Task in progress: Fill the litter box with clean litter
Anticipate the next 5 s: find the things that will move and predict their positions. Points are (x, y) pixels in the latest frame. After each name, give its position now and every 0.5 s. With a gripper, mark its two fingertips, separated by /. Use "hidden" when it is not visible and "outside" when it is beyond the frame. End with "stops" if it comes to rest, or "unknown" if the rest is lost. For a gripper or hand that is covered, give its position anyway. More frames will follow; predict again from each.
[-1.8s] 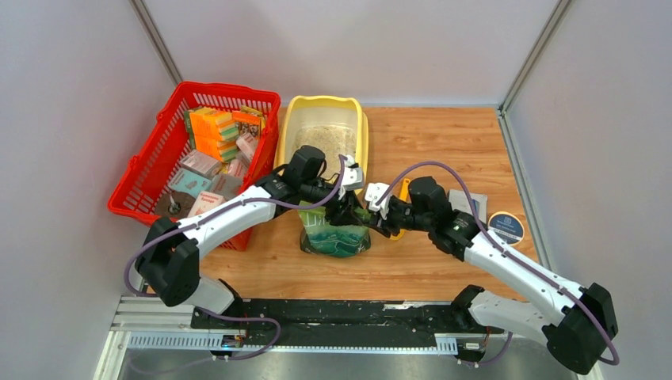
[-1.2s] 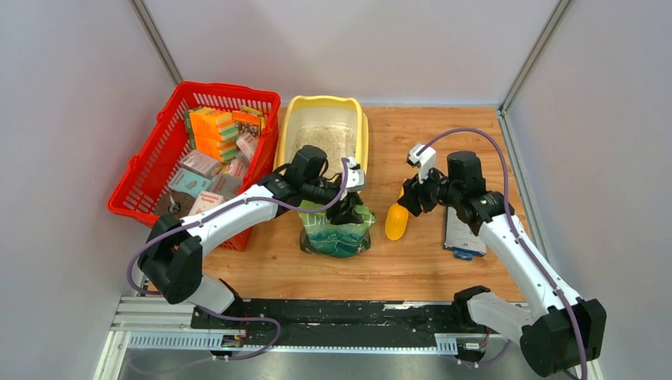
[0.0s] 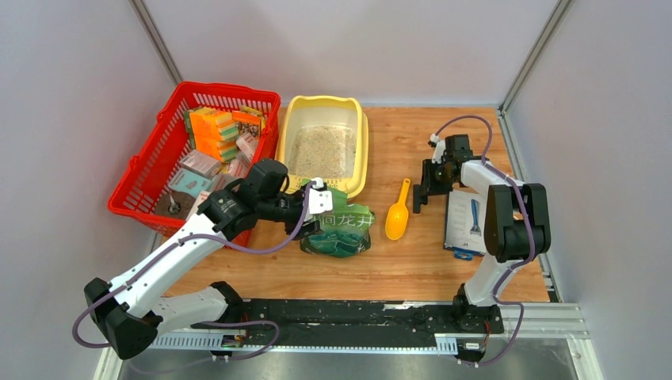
black bag clip: (417, 198) (416, 198) (423, 182) (410, 183) (389, 193) (388, 194) (384, 198) (379, 204) stops
robot's left gripper: (322, 210)/(323, 232) (319, 209)/(321, 230) (324, 196)/(327, 219) (351, 174)/(354, 200) (371, 181)/(372, 206) (381, 185)/(381, 194) (381, 197)/(381, 197) (362, 207)/(362, 207) (369, 205)/(369, 205) stops
robot's right gripper: (419, 193)/(426, 193) (419, 195)/(426, 196) (431, 188)/(431, 188) (406, 185)/(406, 185) (397, 194)/(397, 194) (396, 196)/(396, 196) (396, 201)/(400, 187) (396, 216)/(404, 186) (387, 220)/(391, 194) (384, 214)/(387, 194) (385, 205)/(386, 197)

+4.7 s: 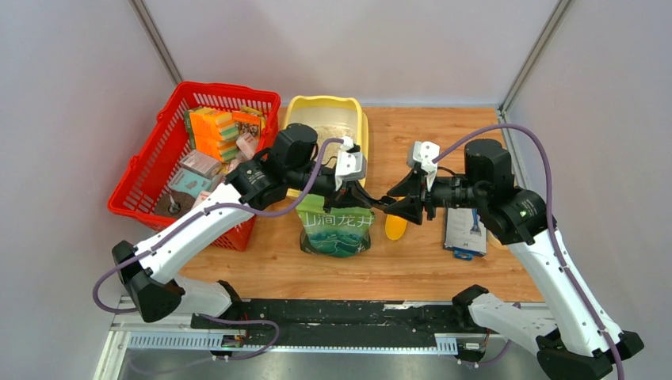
black bag clip: (380, 205) (380, 206) (383, 206) (386, 205) (382, 203) (390, 200) (394, 202) (394, 203) (394, 211) (393, 217) (388, 216)
robot's left gripper: (372, 205)/(372, 205) (373, 198)/(373, 210) (367, 187)/(368, 204) (344, 213)/(343, 221) (351, 211)/(349, 222) (363, 212)/(360, 223) (364, 207)/(361, 219) (360, 215)/(356, 225) (361, 219)/(360, 223) stops
robot's right gripper: (384, 209)/(386, 195) (386, 202)/(386, 201) (392, 200)/(392, 199) (389, 201)/(389, 200) (384, 198)/(384, 198) (392, 194)/(392, 194) (397, 197)/(397, 196) (397, 198)/(397, 198) (399, 211)/(399, 210) (394, 215)/(394, 215) (389, 214)/(389, 213)

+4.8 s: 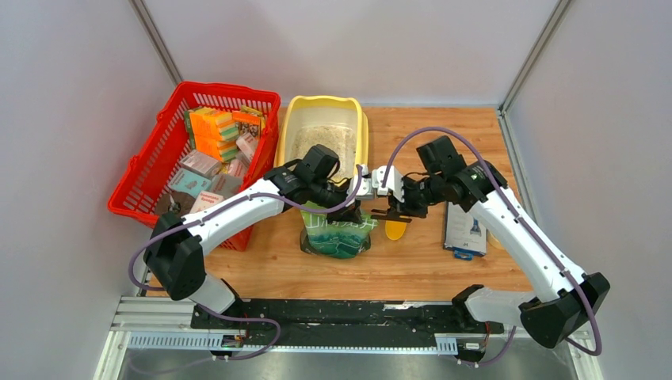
black bag clip: (391, 215) (383, 218) (376, 218) (373, 218) (370, 218) (368, 217) stops
robot's left gripper: (363, 222)/(363, 222) (362, 220)/(362, 221) (338, 217)/(338, 223) (335, 219)/(335, 223) (328, 217)/(328, 226) (318, 211)/(322, 225) (317, 206)/(319, 220) (313, 199)/(317, 219) (338, 214)/(338, 221) stops
robot's right gripper: (391, 212)/(391, 212) (384, 216)/(384, 216) (376, 217)/(376, 217) (373, 217)/(373, 216) (373, 216)/(372, 216) (370, 214)/(370, 214) (373, 215)/(373, 214) (374, 214)/(374, 213) (374, 214)/(374, 213) (371, 214)/(371, 213) (372, 209)/(372, 208)

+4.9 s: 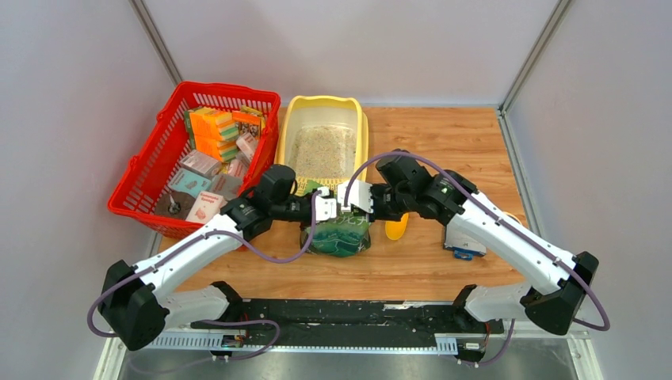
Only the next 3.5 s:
black bag clip: (365, 215) (361, 214) (353, 214) stops
robot's left gripper: (339, 216)/(339, 218) (339, 215)/(339, 217) (330, 203)/(332, 218) (302, 200)/(307, 217) (300, 203)/(305, 219) (299, 203)/(304, 220) (292, 196)/(300, 217) (271, 163)/(288, 186)
robot's right gripper: (372, 210)/(372, 209) (366, 209)/(366, 208) (358, 209)/(358, 209) (354, 213)/(354, 212) (350, 216)/(350, 216) (347, 215)/(347, 215) (356, 218)/(358, 195) (390, 172)/(419, 149)

